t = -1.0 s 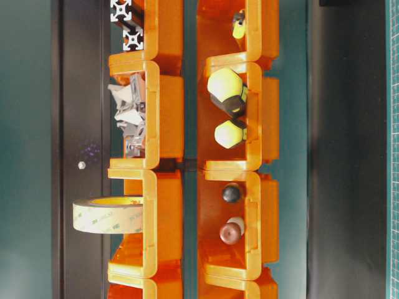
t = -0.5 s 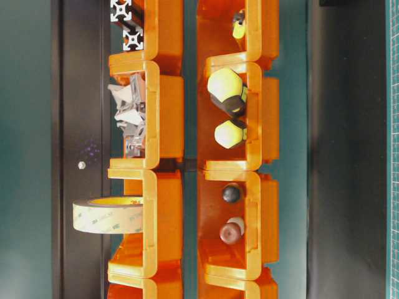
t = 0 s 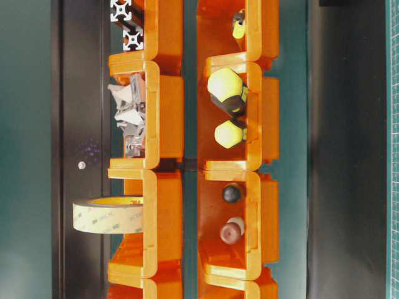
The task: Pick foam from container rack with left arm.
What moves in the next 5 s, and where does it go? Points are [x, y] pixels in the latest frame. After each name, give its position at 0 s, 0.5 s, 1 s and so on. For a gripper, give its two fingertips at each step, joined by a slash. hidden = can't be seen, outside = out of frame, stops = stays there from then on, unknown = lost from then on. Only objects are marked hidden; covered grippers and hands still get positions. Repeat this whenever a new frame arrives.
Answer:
roll of 3M foam tape: [122, 215] [122, 215] [122, 215] [120, 214] [104, 214] [29, 213] [112, 212] [237, 211] [265, 214] [368, 190] hidden
black two-finger gripper: outside [0, 262]/[41, 283] [27, 220]/[80, 247] [55, 199]/[94, 226] [76, 188]/[94, 213] [67, 194]/[60, 213] [150, 215]/[157, 236] [258, 240]/[289, 265] [280, 234]/[313, 257] [296, 222]/[331, 260] [279, 218]/[305, 264]

